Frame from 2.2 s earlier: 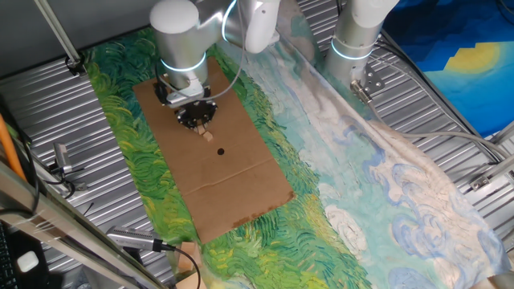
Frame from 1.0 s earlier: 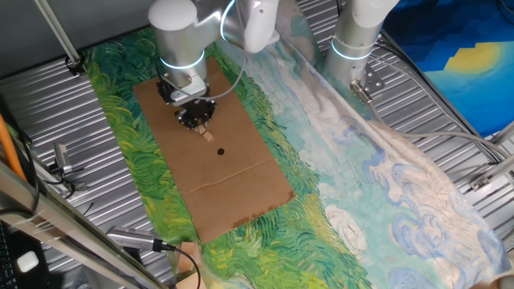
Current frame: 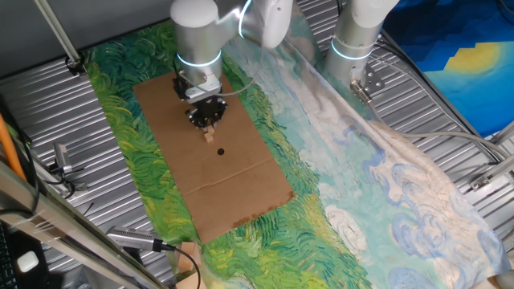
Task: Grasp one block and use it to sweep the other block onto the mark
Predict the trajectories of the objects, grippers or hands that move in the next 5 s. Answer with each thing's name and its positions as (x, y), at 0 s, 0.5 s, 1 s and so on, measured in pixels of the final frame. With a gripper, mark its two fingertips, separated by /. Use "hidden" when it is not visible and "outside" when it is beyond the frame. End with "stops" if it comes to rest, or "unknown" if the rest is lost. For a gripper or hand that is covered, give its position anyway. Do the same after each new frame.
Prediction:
small wooden block: (210, 129) (209, 130) (206, 131) (204, 132) (205, 136) (207, 140) (209, 143) (212, 146) (207, 146) (201, 143) (195, 136)
small wooden block: (209, 137) (209, 138) (209, 138) (210, 139) (211, 141) (214, 145) (217, 147) (219, 150) stops
gripper: (212, 128)/(207, 130) (210, 130)/(205, 132) (208, 130)/(203, 132) (206, 131)/(202, 133) (206, 134)/(201, 136) (209, 138)/(204, 140) (211, 142)/(206, 144) (214, 144)/(209, 146) (212, 147)/(207, 149) (199, 142)/(194, 144) (197, 132)/(192, 134)

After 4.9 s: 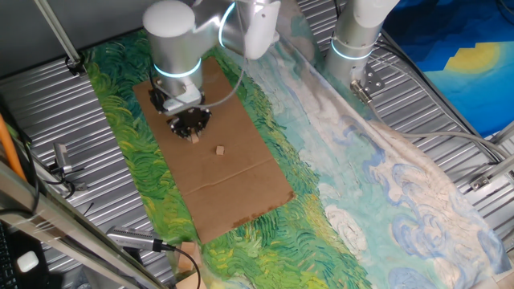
small wooden block: (194, 137) (198, 128) stops
gripper: (196, 136)/(191, 139) (199, 128)/(194, 130) (204, 127)/(199, 129) (203, 129)/(198, 131) (204, 129)/(198, 132) (207, 126)/(196, 132) (213, 120)/(190, 130) (214, 118)/(191, 127) (214, 118)/(191, 126) (210, 119)/(196, 124) (200, 129)/(200, 129)

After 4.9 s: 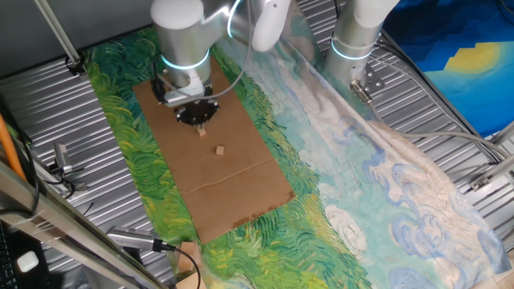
gripper: (200, 129)/(200, 129) (198, 133)/(198, 133) (199, 133)/(199, 133) (198, 133)/(198, 133) (198, 133)/(198, 133) (198, 133)/(198, 133) (198, 133)/(198, 133) (198, 133)/(198, 133) (197, 132)/(197, 132) (180, 119)/(180, 119) (163, 104)/(163, 104)

